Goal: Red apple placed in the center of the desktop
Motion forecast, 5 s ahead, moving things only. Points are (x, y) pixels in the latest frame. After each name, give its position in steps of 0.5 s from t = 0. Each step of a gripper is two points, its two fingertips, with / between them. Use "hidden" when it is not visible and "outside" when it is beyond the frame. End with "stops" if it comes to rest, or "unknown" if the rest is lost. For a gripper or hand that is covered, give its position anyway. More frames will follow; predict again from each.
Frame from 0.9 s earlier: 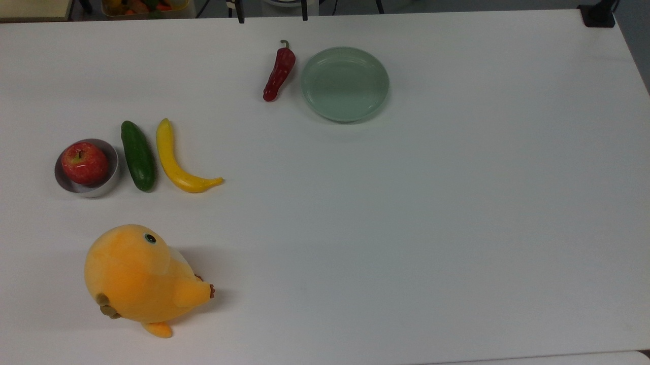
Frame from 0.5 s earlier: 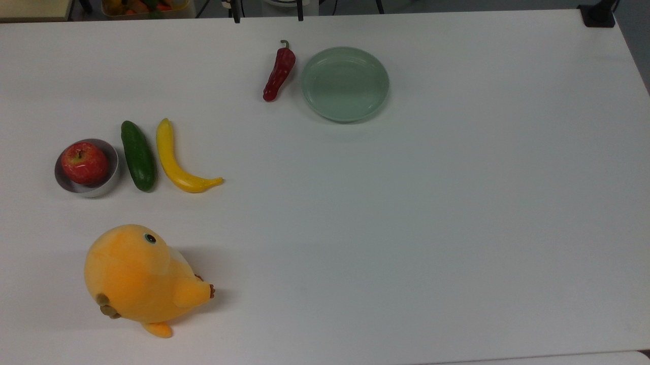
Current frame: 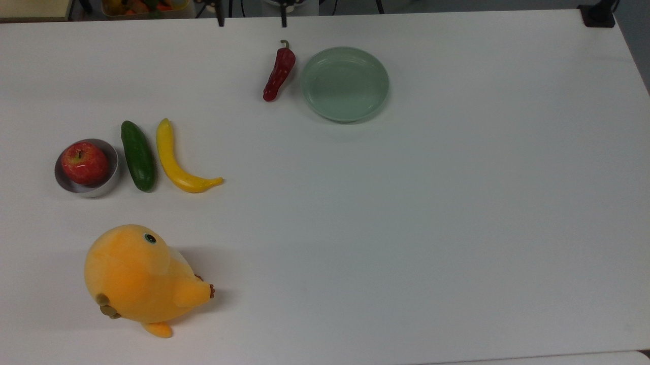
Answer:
red apple: (84, 163) (84, 163) (84, 163) (84, 163) (84, 163) (86, 164) (78, 156) (85, 135) (142, 75) (214, 62) (264, 99)
gripper: (222, 24)/(280, 24) (133, 59)/(192, 60) (69, 100)/(126, 105) (61, 138)/(114, 143) (61, 158)/(112, 162) (59, 160)/(107, 163) (63, 162)/(100, 164) (46, 130)/(88, 133) (110, 72)/(154, 69) (194, 56)/(235, 48) (250, 97)/(286, 91)

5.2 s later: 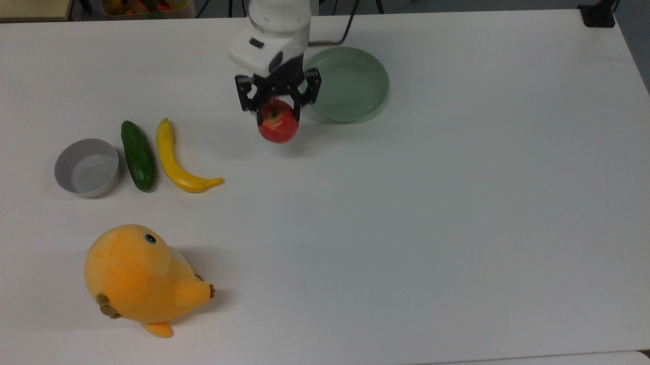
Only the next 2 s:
red apple: (277, 121) (285, 150) stops
gripper: (260, 121)/(294, 117) (269, 150)/(301, 150) (266, 151)/(304, 150) (253, 130)/(301, 133) (252, 24)/(309, 30)

